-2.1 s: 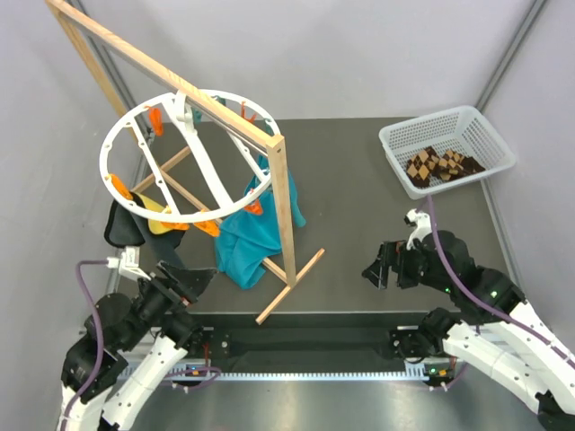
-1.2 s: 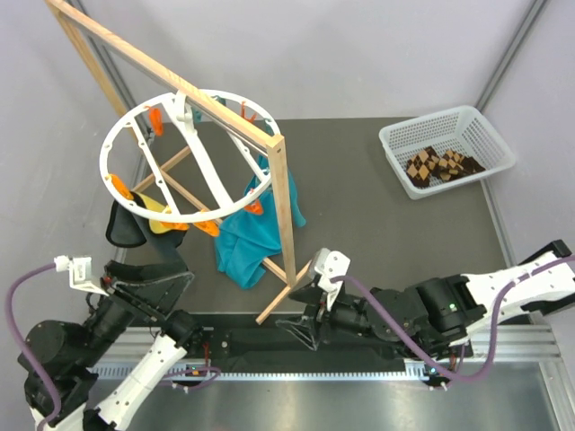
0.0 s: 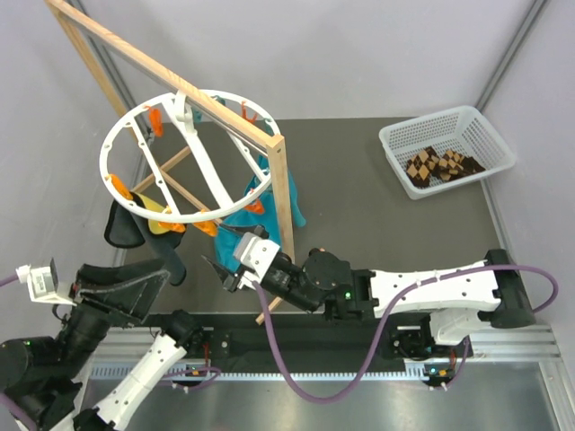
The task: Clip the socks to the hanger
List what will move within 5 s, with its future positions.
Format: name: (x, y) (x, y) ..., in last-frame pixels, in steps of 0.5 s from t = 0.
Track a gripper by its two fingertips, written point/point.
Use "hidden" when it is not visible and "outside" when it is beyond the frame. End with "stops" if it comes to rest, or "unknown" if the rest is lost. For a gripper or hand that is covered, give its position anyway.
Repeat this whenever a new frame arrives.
white round clip hanger: (190, 156) (190, 156) (190, 156) (190, 157) (181, 155) (180, 154) (180, 153) (180, 152) (180, 151) stops
robot's left gripper: (161, 258)/(166, 269) (186, 241)/(191, 249) (191, 232)/(195, 238) (195, 230)/(202, 232) (180, 227)/(190, 229) (169, 216)/(180, 216) (182, 212)/(191, 212) (191, 207)/(200, 205) (194, 205)/(199, 205) stops
robot's right gripper: (203, 252)/(218, 226) (203, 239)/(215, 220) (205, 232)/(210, 223) (203, 226)/(205, 223) (203, 219)/(204, 217) (202, 225)/(204, 223) (202, 226)/(204, 224) (203, 225)/(205, 223) (202, 226)/(204, 224) (199, 249)/(223, 221) (293, 275)/(314, 249)

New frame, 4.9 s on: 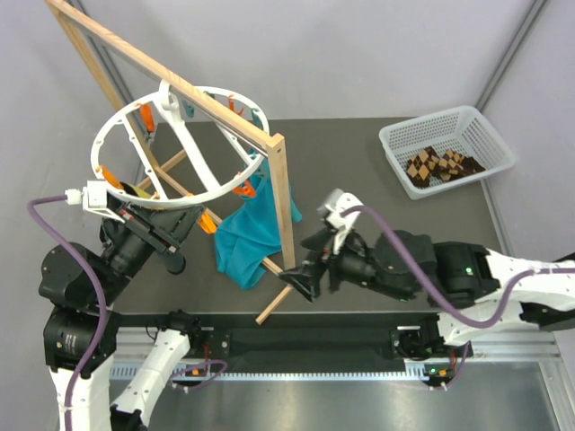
brown argyle sock: (456, 164) (456, 164) (456, 164) (456, 164) (453, 159) (437, 134) (440, 148) (430, 157) (426, 163) stops
robot's left gripper: (197, 205)/(201, 205) (199, 207)/(203, 207) (202, 211)/(207, 211) stops
robot's right gripper: (279, 273)/(299, 245) (374, 224)/(399, 226) (400, 129)/(422, 140) (434, 156)/(454, 166) (446, 160)/(446, 160) (452, 119)/(452, 119) (457, 127)/(464, 133) (433, 138)/(445, 143) (417, 159)/(439, 165) (417, 160)/(432, 165) (426, 157)/(426, 157)

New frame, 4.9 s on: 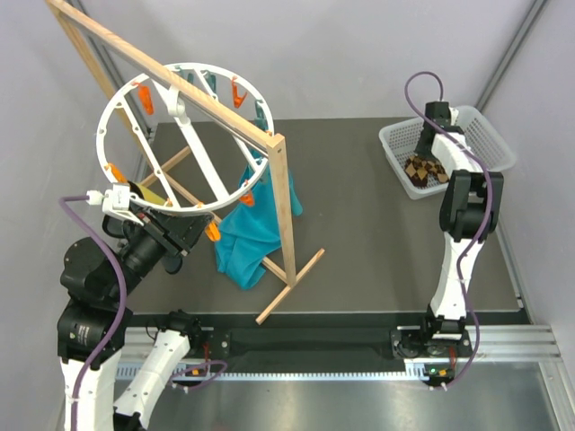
white round clip hanger: (185, 139) (186, 139) (186, 139) (189, 139) (190, 139) (190, 139) (190, 139) (192, 142) (190, 146) (194, 153) (200, 161)
brown argyle sock: (424, 163) (429, 135) (437, 162) (438, 164) (438, 164) (439, 165) (445, 166) (421, 176) (370, 249) (315, 269) (257, 276)
robot's left gripper: (205, 214)/(210, 214) (205, 215)/(210, 214) (205, 215)/(210, 214) (206, 216)/(211, 215) (207, 216)/(212, 216) (208, 216)/(212, 216) (208, 216)/(213, 216) (207, 216)/(211, 216) (205, 218)/(209, 218) (207, 219)/(211, 219) (204, 231)/(208, 234)
robot's right gripper: (426, 158)/(426, 158) (439, 130)/(439, 130) (442, 156)/(454, 168) (444, 155)/(459, 162) (438, 170)/(449, 174) (442, 181)/(442, 181) (446, 157)/(446, 157) (430, 164)/(430, 164) (385, 230)/(385, 230) (298, 288)/(298, 288) (256, 277)/(256, 277)

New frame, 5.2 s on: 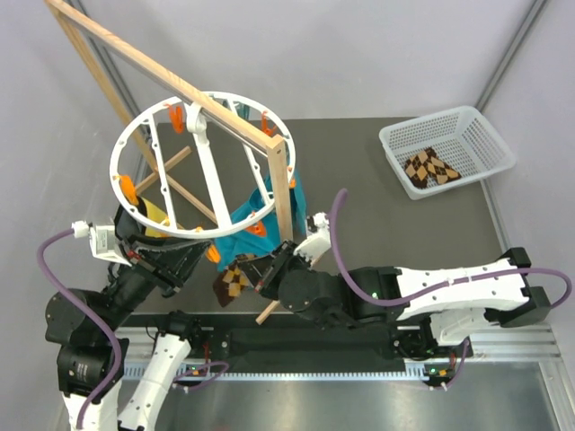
brown argyle sock: (233, 279) (216, 273) (223, 266) (228, 260) (230, 259) (228, 258) (227, 263) (228, 280) (239, 275) (245, 269) (241, 278)
robot's left gripper: (204, 235)/(208, 239) (204, 234)/(208, 239) (204, 234)/(209, 239) (204, 234)/(209, 238) (205, 234)/(209, 239) (205, 234)/(210, 239) (200, 230)/(214, 243) (181, 243)/(196, 254) (186, 260)/(197, 270) (174, 255)/(189, 261) (145, 258)/(161, 262)
robot's right gripper: (240, 265)/(240, 265) (220, 258)/(220, 258) (229, 250)/(229, 250) (237, 245)/(237, 245) (241, 241)/(241, 241) (238, 242)/(238, 242) (236, 242)/(236, 242) (229, 251)/(241, 253) (246, 262)/(264, 256) (265, 286)/(287, 260) (206, 334)/(220, 309)

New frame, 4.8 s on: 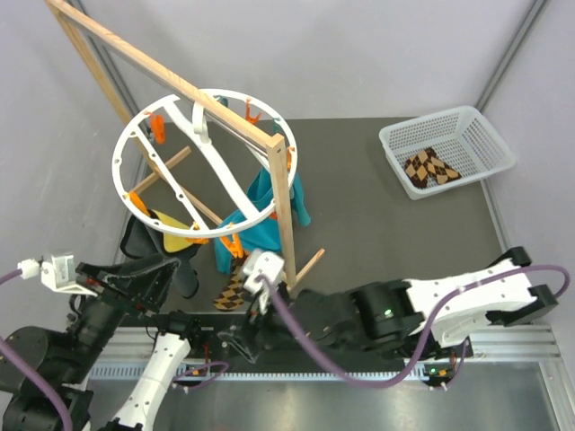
white round clip hanger: (205, 163) (205, 163) (205, 163) (205, 162) (205, 161) (204, 159) (203, 159) (204, 161) (205, 161) (185, 162) (182, 162)
brown argyle sock: (236, 286) (247, 268) (251, 257) (254, 248) (257, 242) (256, 239) (251, 246) hidden (244, 273) (254, 270) (251, 269)
robot's left gripper: (160, 254)/(175, 258) (145, 260)/(161, 263) (142, 268)/(159, 273) (146, 269)/(161, 273) (147, 270)/(162, 274) (148, 270)/(164, 275) (151, 270)/(165, 276) (155, 271)/(169, 277) (161, 266)/(174, 276) (186, 249)/(194, 256) (197, 236)/(203, 243)
robot's right gripper: (219, 333)/(239, 299) (211, 316)/(227, 292) (201, 278)/(221, 251) (193, 267)/(212, 242) (196, 251)/(215, 231) (195, 243)/(212, 225) (193, 240)/(202, 230) (193, 247)/(198, 240) (197, 258)/(201, 251) (204, 261)/(205, 256) (206, 260)/(207, 257)

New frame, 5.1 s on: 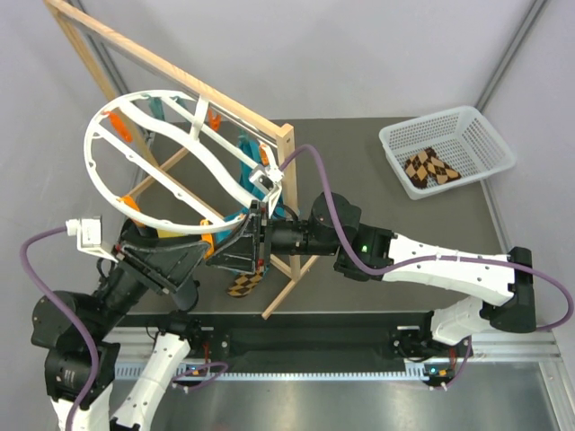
white round clip hanger: (181, 162) (183, 161) (182, 157) (198, 155) (199, 155) (199, 156) (198, 155) stops
brown argyle sock: (429, 168) (429, 168) (429, 168) (429, 168) (429, 168) (429, 168) (429, 168) (429, 168) (430, 170) (438, 154) (447, 163)
robot's left gripper: (200, 235)/(205, 242) (208, 231)/(210, 235) (208, 228)/(210, 231) (202, 225)/(204, 225) (199, 227)/(202, 227) (194, 229)/(197, 229) (196, 231)/(200, 232) (201, 231)/(204, 232) stops
robot's right gripper: (206, 261)/(207, 257) (207, 258)/(208, 255) (208, 268)/(211, 255) (216, 276)/(226, 256) (276, 275)/(290, 257) (354, 237)/(378, 237) (414, 167)/(435, 178) (412, 136)/(429, 146) (419, 165)/(425, 168) (439, 141)/(440, 141) (459, 140)/(460, 141)

